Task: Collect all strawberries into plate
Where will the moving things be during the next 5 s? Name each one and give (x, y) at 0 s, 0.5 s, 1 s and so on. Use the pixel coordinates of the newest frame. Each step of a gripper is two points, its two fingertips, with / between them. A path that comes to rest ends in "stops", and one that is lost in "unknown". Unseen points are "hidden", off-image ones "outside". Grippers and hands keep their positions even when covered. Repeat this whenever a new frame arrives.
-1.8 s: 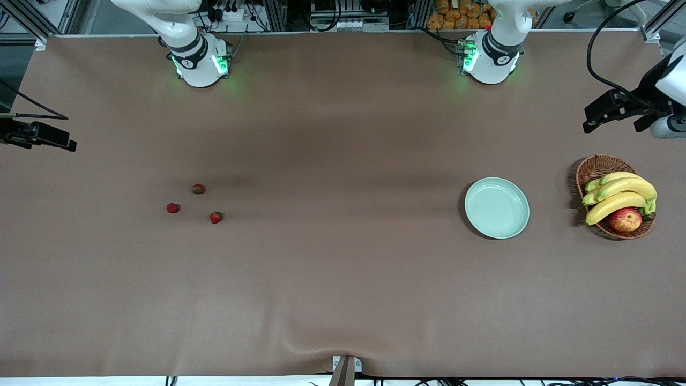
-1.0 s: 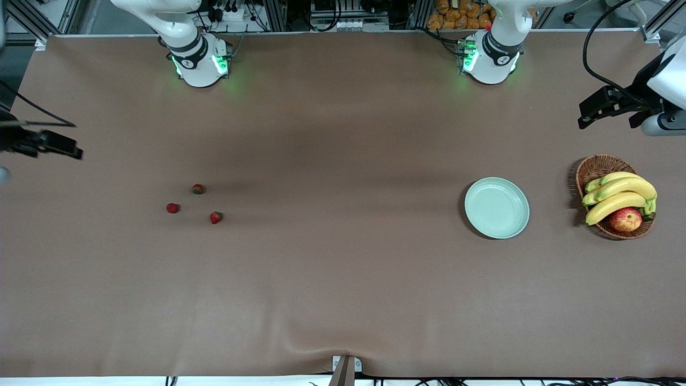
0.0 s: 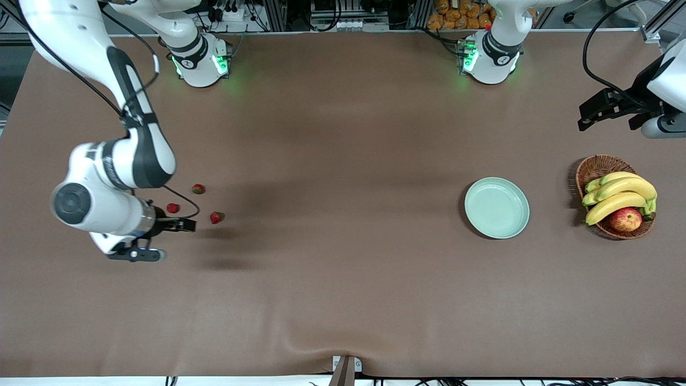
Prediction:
red strawberry: (215, 218) (215, 218) hidden hidden hidden (279, 222) (323, 205) (368, 190) (373, 200) stops
robot's left gripper: (580, 129)/(627, 127) (580, 129)/(627, 127) (581, 129)/(628, 127) (583, 129)/(630, 127) (588, 131)/(635, 128) (589, 131)/(636, 128) (589, 131)/(636, 128) (589, 131)/(636, 128) (581, 133)/(627, 131) (515, 171)/(554, 172) (414, 202)/(445, 190)
robot's right gripper: (161, 227)/(192, 228) (190, 221)/(216, 224) (202, 214)/(227, 218) (209, 212)/(227, 215) (215, 217)/(224, 218) (271, 219)/(280, 220) (338, 196)/(347, 197) (368, 183)/(376, 185) (363, 188)/(382, 193) (306, 219)/(327, 231) (226, 214)/(252, 222)

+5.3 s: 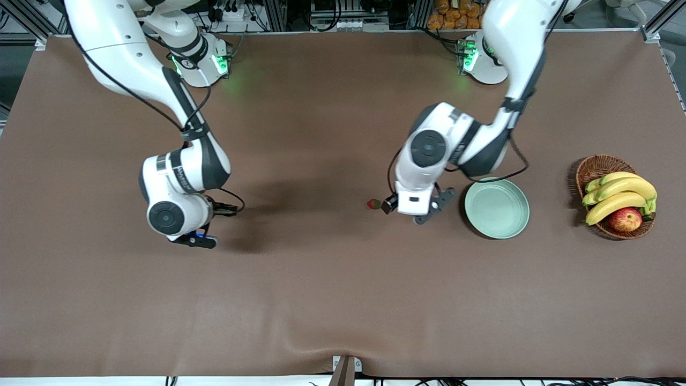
red strawberry: (373, 204) hidden hidden hidden hidden hidden hidden hidden hidden (483, 207) (474, 212)
red strawberry: hidden (198, 189) (198, 189) hidden hidden hidden hidden hidden hidden hidden (371, 198)
robot's left gripper: (391, 209)/(414, 189) (375, 215)/(389, 192) (371, 212)/(382, 189) (372, 212)/(380, 195) (372, 212)/(375, 204) (383, 224)/(388, 215) (443, 217)/(451, 210) (502, 204)/(512, 199) (495, 207)/(505, 203) (490, 213)/(517, 204) (424, 201)/(451, 190)
robot's right gripper: (200, 203)/(229, 207) (179, 196)/(207, 198) (173, 190)/(200, 192) (179, 188)/(201, 189) (185, 186)/(203, 187) (194, 189)/(203, 190) (246, 208)/(254, 209) (332, 202)/(339, 204) (360, 196)/(367, 197) (353, 201)/(369, 207) (301, 224)/(319, 235)

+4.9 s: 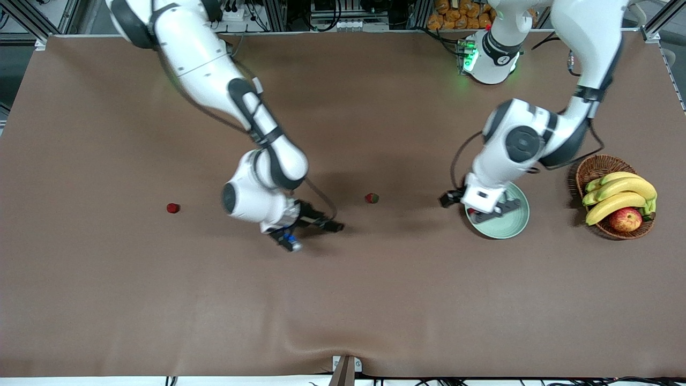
red strawberry: (371, 198) (371, 198) hidden hidden hidden hidden hidden hidden (518, 206) (516, 206) hidden
robot's left gripper: (445, 205)/(472, 195) (373, 189)/(396, 173) (372, 202)/(390, 183) (364, 201)/(377, 186) (369, 203)/(379, 192) (369, 206)/(376, 199) (421, 215)/(430, 208) (486, 212)/(495, 208) (507, 212)/(524, 206) (493, 217)/(521, 208) (457, 213)/(483, 200)
robot's right gripper: (323, 216)/(341, 227) (230, 225)/(253, 233) (165, 221)/(194, 223) (142, 218)/(169, 218) (147, 214)/(174, 215) (155, 209)/(178, 209) (164, 207)/(178, 207) (174, 211)/(182, 211) (259, 216)/(268, 217) (339, 197)/(346, 201) (365, 195)/(373, 199)

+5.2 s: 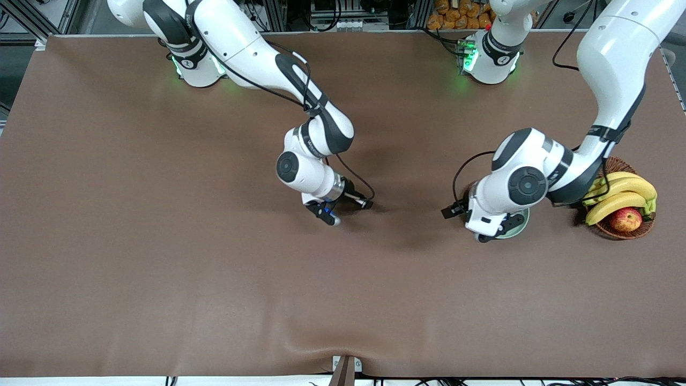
red strawberry: hidden (379, 213) (379, 213) hidden hidden hidden hidden hidden hidden hidden (496, 189)
robot's left gripper: (448, 212)/(474, 198) (421, 210)/(445, 195) (380, 209)/(402, 192) (368, 212)/(389, 200) (371, 211)/(387, 205) (376, 215)/(390, 211) (376, 218)/(389, 213) (380, 221)/(389, 218) (442, 223)/(452, 219) (489, 214)/(502, 209) (501, 218)/(534, 211)
robot's right gripper: (361, 199)/(371, 205) (327, 211)/(346, 226) (235, 227)/(262, 240) (140, 216)/(173, 221) (75, 196)/(109, 196) (48, 175)/(87, 176) (40, 155)/(80, 156) (35, 154)/(76, 155) (27, 153)/(68, 155) (39, 156)/(76, 155) (52, 160)/(90, 156)

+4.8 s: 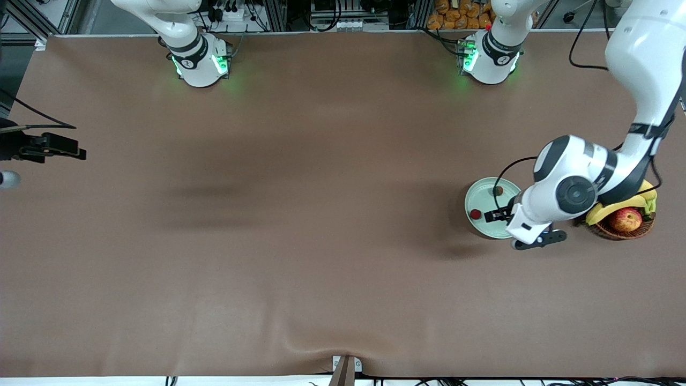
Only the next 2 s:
robot's left gripper: (493, 218)/(519, 211) (517, 206)/(554, 196) (533, 188)/(574, 176) (547, 170)/(592, 162) (594, 140)/(640, 135)
robot's right gripper: (47, 159)/(85, 156) (52, 161)/(90, 157) (48, 161)/(87, 157) (38, 145)/(80, 141) (39, 145)/(80, 141)

